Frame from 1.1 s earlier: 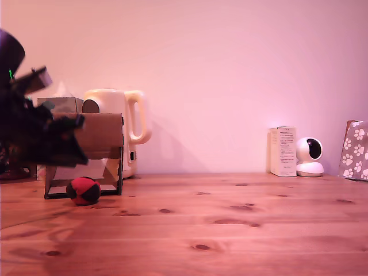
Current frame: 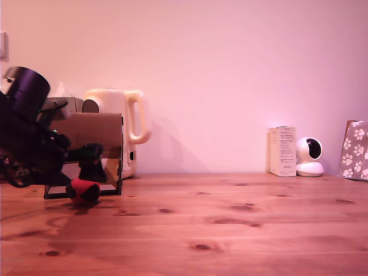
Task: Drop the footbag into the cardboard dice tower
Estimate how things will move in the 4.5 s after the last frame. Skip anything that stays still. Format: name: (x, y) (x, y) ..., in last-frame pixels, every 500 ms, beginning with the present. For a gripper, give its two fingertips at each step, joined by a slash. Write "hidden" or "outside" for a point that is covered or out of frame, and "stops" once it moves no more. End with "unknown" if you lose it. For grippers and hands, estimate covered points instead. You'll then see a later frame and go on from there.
red and black footbag: (83, 191) (82, 166) (81, 141) (82, 96) (89, 64) (104, 86) (101, 138) (99, 189) stops
gripper: (73, 185)/(106, 181) (83, 193)/(96, 191) (85, 151)/(93, 149) (86, 88)/(94, 86) (90, 48)/(97, 46) (103, 87)/(109, 87) (97, 95)/(105, 94) (87, 102)/(112, 99) (95, 79)/(97, 78) (83, 51)/(84, 51)

